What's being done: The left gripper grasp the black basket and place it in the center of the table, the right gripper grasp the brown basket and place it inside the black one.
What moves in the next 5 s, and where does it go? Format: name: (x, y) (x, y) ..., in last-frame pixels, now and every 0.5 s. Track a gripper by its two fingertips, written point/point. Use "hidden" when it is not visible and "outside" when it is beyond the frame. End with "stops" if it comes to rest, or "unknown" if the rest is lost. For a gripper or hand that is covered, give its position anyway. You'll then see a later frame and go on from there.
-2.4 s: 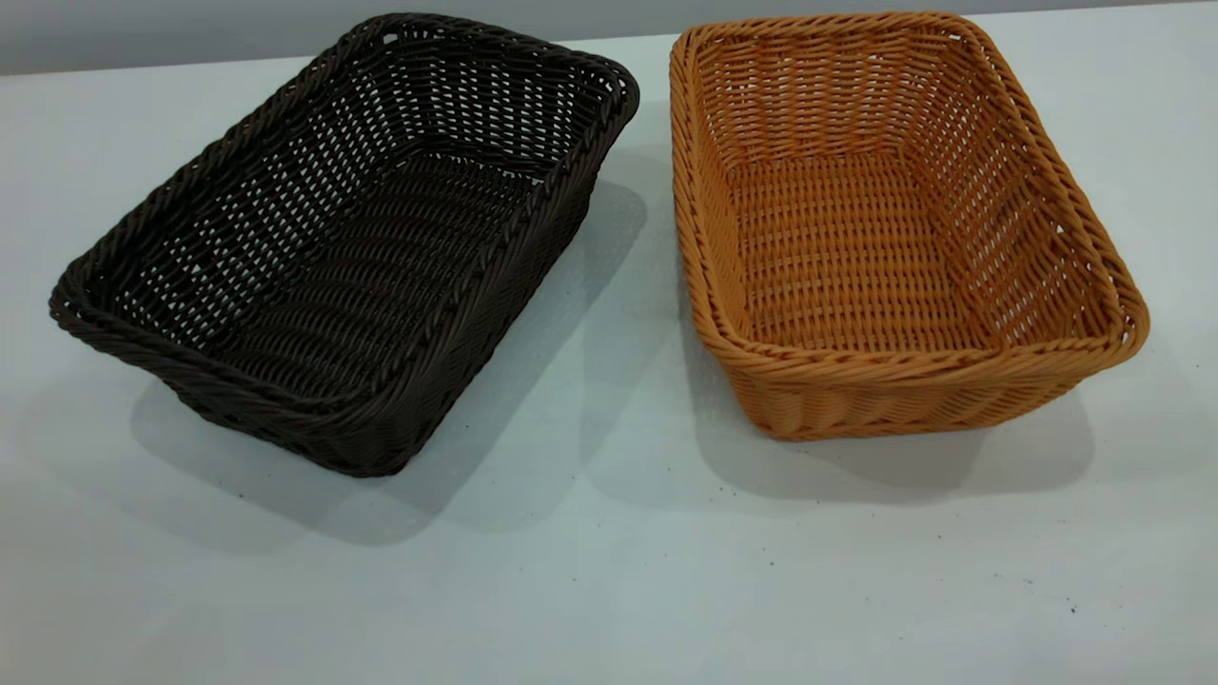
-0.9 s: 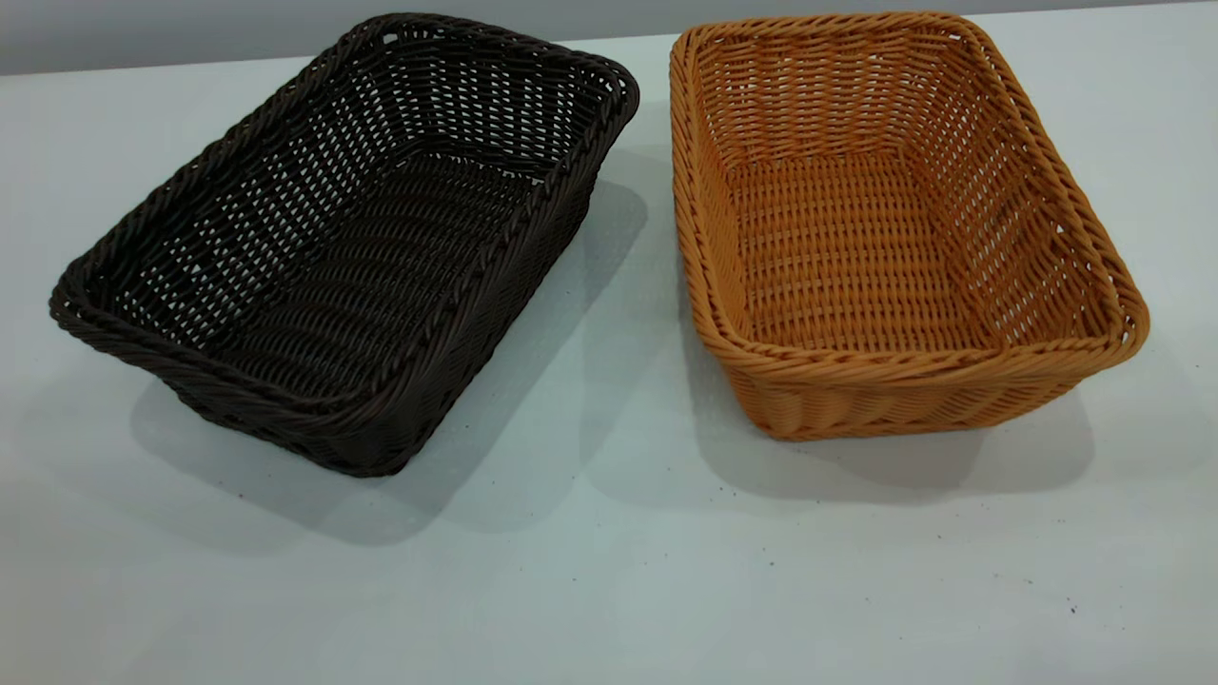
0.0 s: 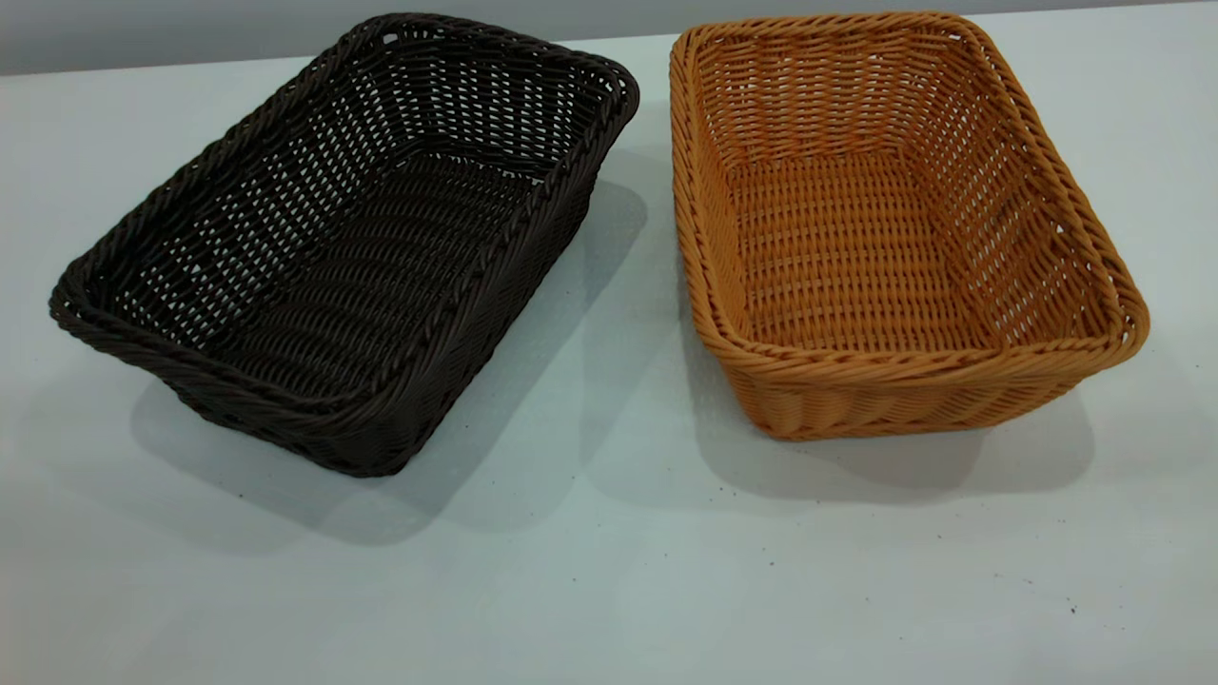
right gripper: outside outside outside outside outside outside (910, 242)/(942, 382) (849, 236)/(884, 370) (801, 295)/(860, 445) (827, 275)/(875, 415) (813, 296)/(862, 430)

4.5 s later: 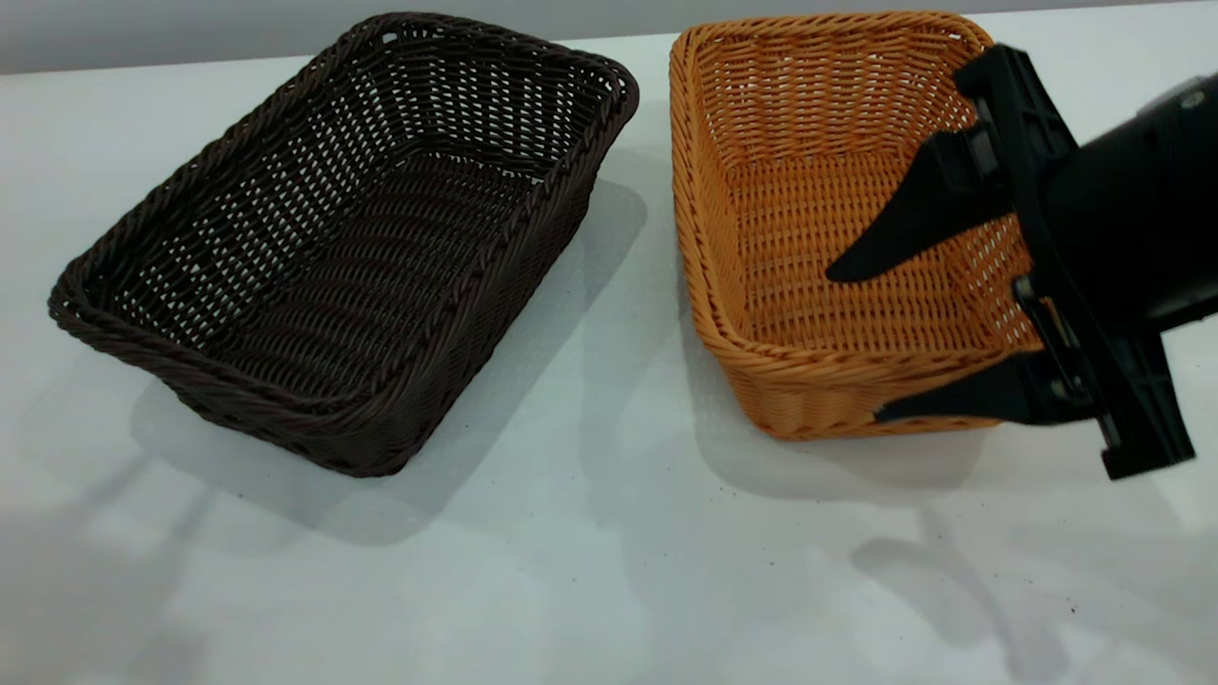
brown wicker basket: (891, 228) (891, 228) (891, 228) (889, 227) (881, 221) (873, 214) (944, 94) hidden hidden hidden hidden
left gripper: outside outside outside outside outside outside outside outside (453, 190)/(384, 129) (485, 201)/(411, 139) (510, 224)/(427, 161)
right gripper: (828, 274)/(875, 415) (814, 295)/(862, 429) (820, 313)/(867, 440) (855, 322)/(893, 439) (887, 322)/(904, 415) (919, 322)/(915, 391) (1021, 179)/(1018, 235) outside outside outside outside

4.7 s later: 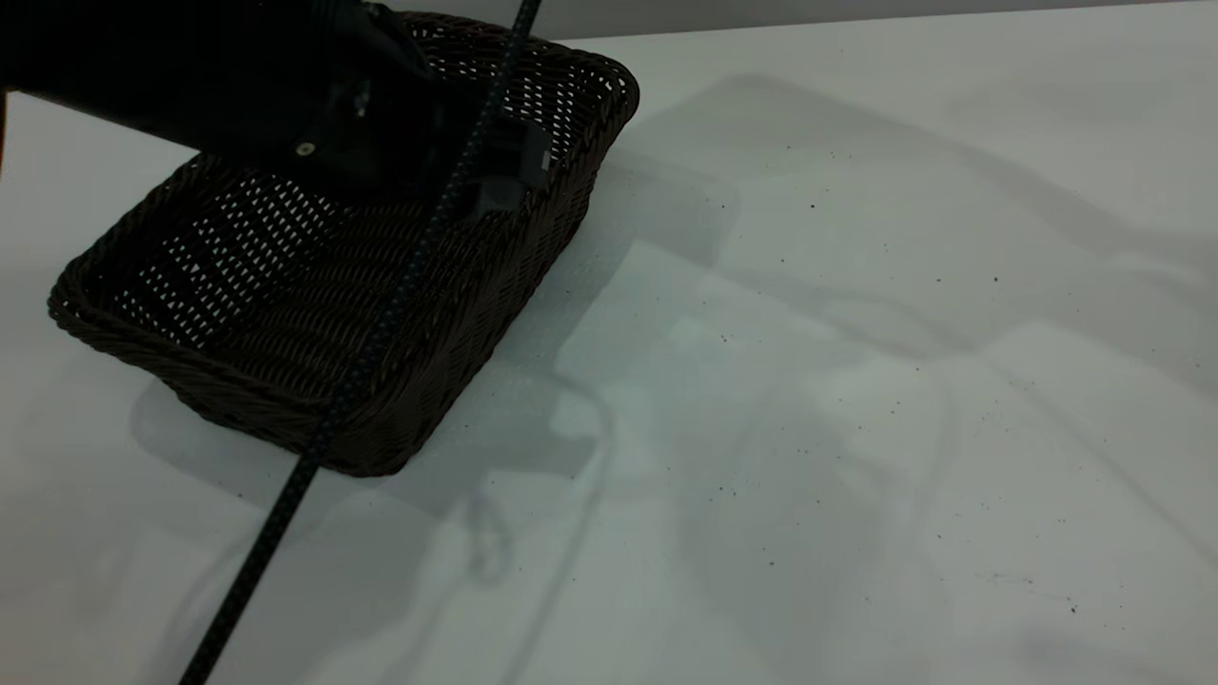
black wicker basket: (350, 244) (350, 244) (350, 244) (350, 244) (376, 244) (525, 264) (572, 308) (528, 357) (499, 377) stops
left gripper: (499, 205)/(423, 143) (518, 238)/(431, 176) (533, 273)/(439, 213) (533, 315)/(446, 261) (531, 322)/(490, 291) (545, 379)/(525, 344) (522, 459)/(513, 420) (468, 537)/(466, 496) (468, 603)/(472, 491) (499, 548)/(495, 403) outside

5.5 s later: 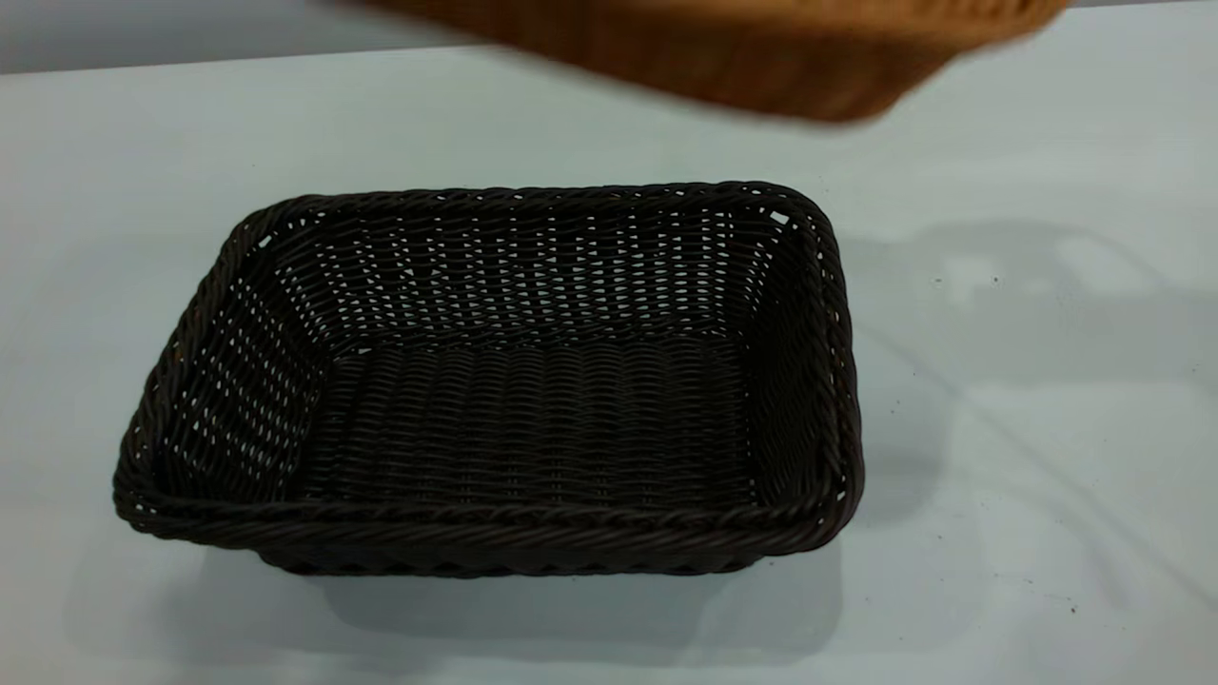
brown wicker basket: (685, 0) (499, 116) (454, 200) (460, 227) (471, 267) (484, 312) (486, 317) stops
right gripper: outside (782, 137)/(847, 129) (781, 188)/(845, 181) (783, 218)/(846, 208) (788, 253)/(850, 240) (793, 291)/(855, 274) (787, 290)/(872, 282) (782, 288)/(888, 289) (778, 287)/(896, 293) outside outside

